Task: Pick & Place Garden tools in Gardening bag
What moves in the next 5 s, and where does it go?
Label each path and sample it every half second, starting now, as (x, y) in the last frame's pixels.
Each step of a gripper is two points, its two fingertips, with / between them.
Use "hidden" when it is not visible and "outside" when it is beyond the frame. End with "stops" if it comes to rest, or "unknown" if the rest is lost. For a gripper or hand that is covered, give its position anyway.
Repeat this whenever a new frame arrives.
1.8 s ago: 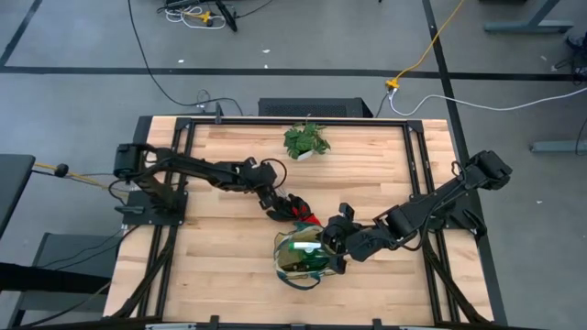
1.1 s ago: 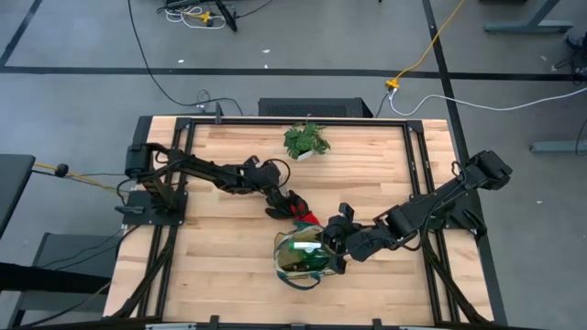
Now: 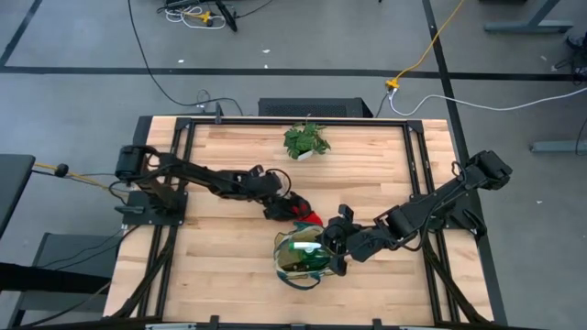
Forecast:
red and black gardening gloves: (293, 210) (293, 210) (292, 210) (290, 210) (285, 207) (278, 201) (273, 198) (273, 202) (265, 226) (275, 244) (282, 251)
robot's left gripper: (277, 189)/(279, 195) (280, 201)/(281, 207) (278, 203)/(278, 211) (276, 211)/(276, 211) (272, 209)/(272, 209) (267, 192)/(267, 192) (265, 185)/(265, 185) (264, 194)/(264, 194) (261, 217)/(261, 217) (268, 232)/(268, 232) (273, 241)/(273, 241)
robot's right gripper: (315, 240)/(316, 238) (315, 240)/(316, 238) (315, 240)/(315, 238) (315, 241)/(315, 238) (314, 241)/(315, 238) (314, 241)/(315, 238) (311, 236)/(311, 233) (309, 228)/(310, 226) (309, 224)/(309, 221) stops

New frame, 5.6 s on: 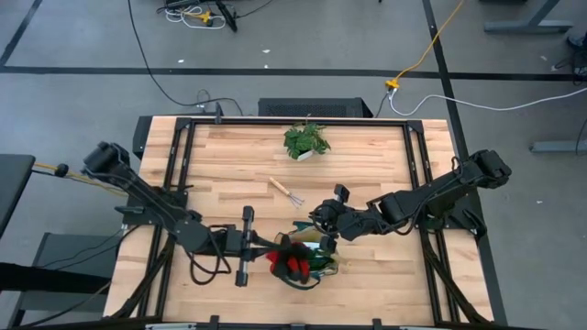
red and black gardening gloves: (290, 259) (296, 253) (298, 255) (300, 258) (304, 260) (302, 258) stops
robot's left gripper: (282, 247)/(282, 247) (292, 243)/(292, 243) (293, 246)/(293, 246) (298, 248)/(298, 248) (299, 249)/(299, 249) (300, 249)/(300, 249) (298, 246)/(298, 246) (299, 244)/(299, 247) (297, 240)/(298, 245) stops
robot's right gripper: (309, 216)/(310, 213) (309, 218)/(310, 215) (309, 217)/(309, 215) (314, 211)/(315, 208) (317, 207)/(318, 205) (317, 208)/(318, 205) (317, 208)/(318, 205) (314, 230)/(313, 228) (313, 257)/(312, 254) (307, 269)/(306, 266) (310, 266)/(310, 263)

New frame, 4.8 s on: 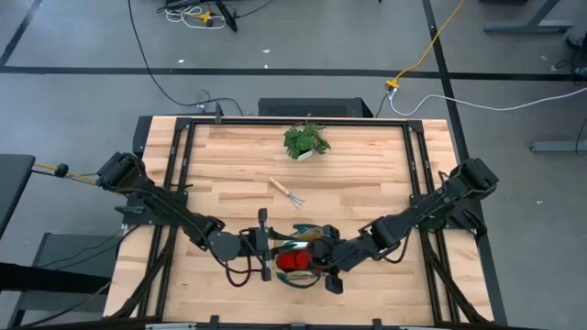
robot's left gripper: (296, 239)/(297, 244) (296, 239)/(297, 244) (297, 241)/(297, 246) (297, 241)/(297, 246) (296, 240)/(297, 245) (292, 218)/(294, 223) (283, 202)/(283, 206) (274, 186)/(274, 189) (269, 173)/(269, 176) (271, 171)/(271, 174) (275, 170)/(274, 177)
robot's right gripper: (309, 266)/(309, 263) (306, 261)/(306, 259) (312, 261)/(312, 260) (314, 258)/(314, 257) (322, 253)/(322, 252) (332, 240)/(332, 238) (339, 236)/(339, 235) (344, 230)/(344, 228) (342, 225)/(342, 224) stops

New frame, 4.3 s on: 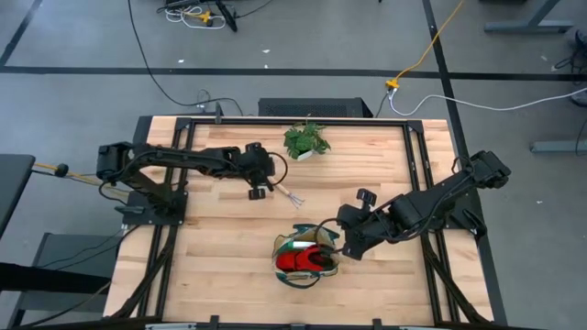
small wooden-handled hand rake: (287, 192) (287, 192) (287, 192) (287, 192) (287, 192) (287, 192) (286, 191) (279, 189) (273, 186) hidden (289, 195)
robot's left gripper: (269, 171)/(270, 174) (277, 170)/(276, 174) (277, 171)/(274, 181) (280, 175)/(276, 185) (278, 180)/(273, 190) (276, 183)/(273, 190) (272, 186)/(270, 189) (264, 183)/(263, 187) (258, 178)/(257, 182) (263, 176)/(263, 181) (280, 197)/(278, 201)
robot's right gripper: (341, 223)/(341, 222) (339, 222)/(339, 221) (339, 222)/(339, 221) (338, 223)/(338, 222) (337, 224)/(337, 223) (336, 224)/(336, 223) (336, 224)/(336, 223) (335, 224)/(335, 223) (334, 225)/(335, 223) (331, 224)/(332, 223) (324, 225)/(324, 224)

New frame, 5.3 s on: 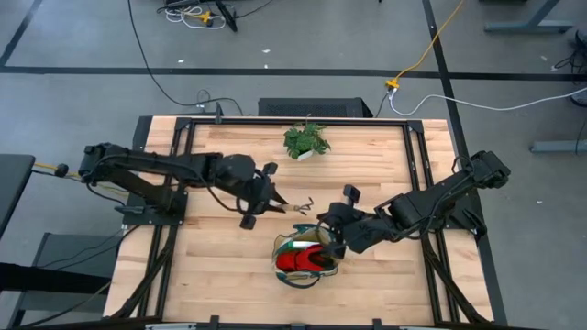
small wooden-handled hand rake: (294, 207) (296, 203) (297, 198) (293, 195) (293, 195) (293, 198) (295, 204) (296, 211) (290, 230) (283, 247) (282, 248)
robot's left gripper: (287, 205)/(285, 210) (295, 203)/(293, 208) (297, 200)/(296, 206) (296, 198)/(294, 203) (295, 198)/(294, 203) (295, 198)/(294, 203) (296, 195)/(293, 205) (284, 193)/(281, 205) (272, 188)/(269, 200) stops
robot's right gripper: (318, 218)/(318, 217) (305, 211)/(305, 210) (300, 202)/(300, 200) (297, 201)/(299, 197) (292, 200)/(296, 191) (286, 199)/(289, 190) (287, 198)/(288, 194) (290, 213)/(291, 208) (285, 229)/(286, 225) (280, 250)/(281, 246) (277, 255)/(277, 252)

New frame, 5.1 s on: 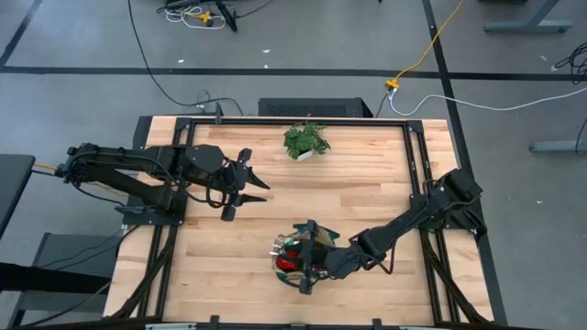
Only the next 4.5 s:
robot's left gripper: (270, 188)/(267, 200) (270, 188)/(267, 200) (270, 188)/(267, 200) (270, 188)/(267, 200) (269, 189)/(267, 200) (269, 189)/(267, 200) (269, 189)/(266, 200) (270, 184)/(268, 196) (269, 184)/(267, 196) (256, 187)/(255, 198)
robot's right gripper: (278, 255)/(278, 251) (278, 239)/(279, 235) (277, 241)/(278, 238) (277, 248)/(279, 236) (282, 253)/(283, 242) (282, 254)/(284, 240) (285, 245)/(288, 234) (305, 221)/(307, 214) (314, 198)/(316, 192) (343, 192)/(344, 187)

